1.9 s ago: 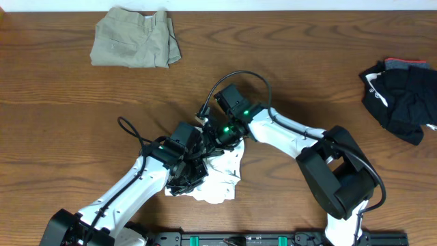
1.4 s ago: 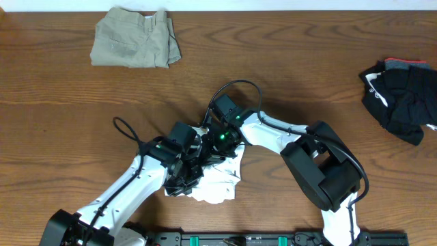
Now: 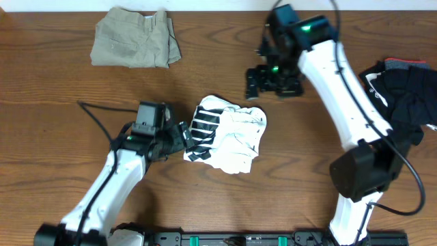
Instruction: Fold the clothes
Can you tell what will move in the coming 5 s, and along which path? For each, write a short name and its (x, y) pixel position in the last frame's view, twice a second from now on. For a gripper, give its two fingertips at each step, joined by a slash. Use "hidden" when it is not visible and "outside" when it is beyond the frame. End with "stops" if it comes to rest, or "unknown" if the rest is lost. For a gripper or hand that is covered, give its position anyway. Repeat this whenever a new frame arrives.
white shirt with black print: (225, 135) (225, 135) (225, 135) (227, 137) (203, 128) (197, 126) (195, 127) (192, 129) stops
robot's left gripper: (167, 142)/(191, 134) (176, 113)/(201, 108) (189, 122)/(212, 118) (205, 135)/(206, 135) (173, 129)/(174, 129) (172, 132)/(172, 131) (171, 135)/(171, 134) (163, 139)/(163, 138) (160, 139)/(161, 139) (165, 142)/(166, 141) (144, 151)/(170, 138)
robot's right gripper: (248, 97)/(279, 97) (259, 107)/(291, 107) (281, 104)/(320, 104) (289, 106)/(329, 105) (272, 107)/(305, 106) (204, 130)/(206, 129) (207, 146)/(209, 146) (219, 144)/(222, 143) (211, 115)/(218, 112) (189, 125)/(197, 122) (205, 131)/(220, 125)

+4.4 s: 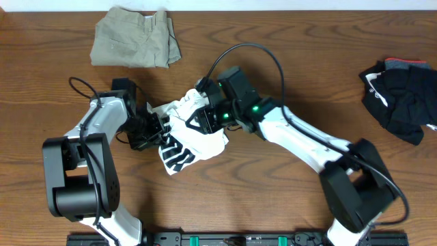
white shirt with black print: (191, 132) (192, 132) (193, 131) (199, 130) (206, 128) (209, 130) (210, 132) (212, 134) (213, 136) (213, 137) (197, 80)
robot's left gripper: (164, 141)/(164, 141) (147, 151)/(173, 138) (152, 145)/(176, 130) (170, 137)/(187, 123) (179, 134)/(186, 127) (184, 138)/(184, 137) (183, 143)/(191, 135) (184, 145)/(200, 129) (192, 143)/(203, 133) (197, 140)/(198, 139) (187, 82)/(188, 81)
robot's right gripper: (187, 124)/(195, 120) (201, 130)/(214, 125) (217, 114)/(245, 106) (237, 123)/(267, 114) (234, 123)/(264, 114) (246, 103)/(258, 101) (239, 106)/(247, 105) (225, 117)/(232, 115) (225, 120)/(232, 118) (231, 126)/(234, 126) (261, 124)/(267, 125)

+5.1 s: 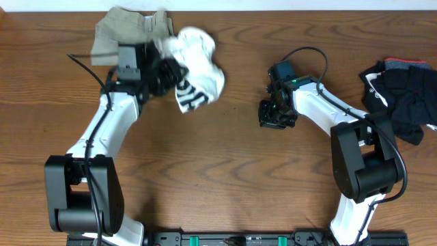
white shirt with black print: (193, 69) (164, 29) (137, 31) (133, 36) (131, 39) (130, 40) (128, 42) (126, 43) stops
robot's left gripper: (183, 68)/(185, 67) (137, 7)/(138, 5) (133, 35)/(133, 33) (129, 59)/(137, 34) (96, 61)/(108, 32) (117, 33)/(117, 33) (126, 45)/(127, 45) (117, 52)/(118, 52) (122, 15)/(123, 14) (141, 44)/(141, 44) (127, 12)/(128, 12)
robot's right gripper: (263, 125)/(268, 126) (267, 135)/(272, 136) (269, 138)/(274, 138) (268, 138)/(273, 139) (266, 139)/(271, 140) (254, 140)/(260, 140) (246, 142)/(252, 142) (244, 147)/(250, 147) (244, 149)/(250, 149) stops

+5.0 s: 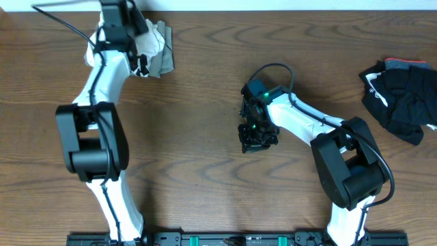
robot's left gripper: (127, 12)/(128, 12) (109, 18)/(110, 18) (111, 21)/(112, 21) (121, 0)/outside (128, 25)/(129, 25) outside (76, 101)/(126, 96) (96, 169)/(139, 165) (139, 187)/(171, 185) (138, 190)/(171, 195) (137, 191)/(171, 198)
robot's right gripper: (244, 152)/(250, 151) (244, 154)/(250, 153) (245, 156)/(251, 155) (244, 155)/(251, 155) (244, 155)/(251, 155) (245, 152)/(251, 151) (263, 146)/(298, 143) (302, 155)/(342, 160) (338, 160)/(378, 181) (347, 164)/(386, 186) (376, 171)/(413, 193)

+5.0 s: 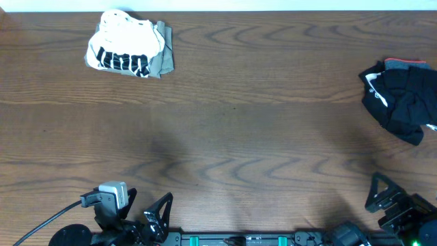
robot's right gripper: (376, 171)/(413, 193) (384, 169)/(421, 193) (369, 175)/(405, 195) (383, 166)/(415, 196) (362, 142)/(391, 163) (348, 128)/(373, 142) (326, 130)/(363, 133) (320, 136)/(357, 136) stops

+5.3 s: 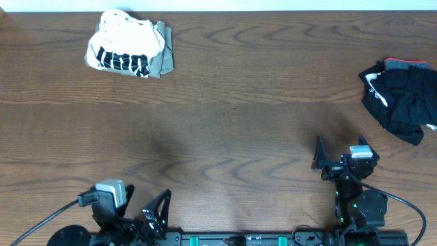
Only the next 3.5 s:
robot's left gripper: (135, 186)/(169, 194) (133, 136)/(171, 150) (129, 134)/(165, 141) (118, 136)/(153, 135) (115, 141)/(149, 138) stops

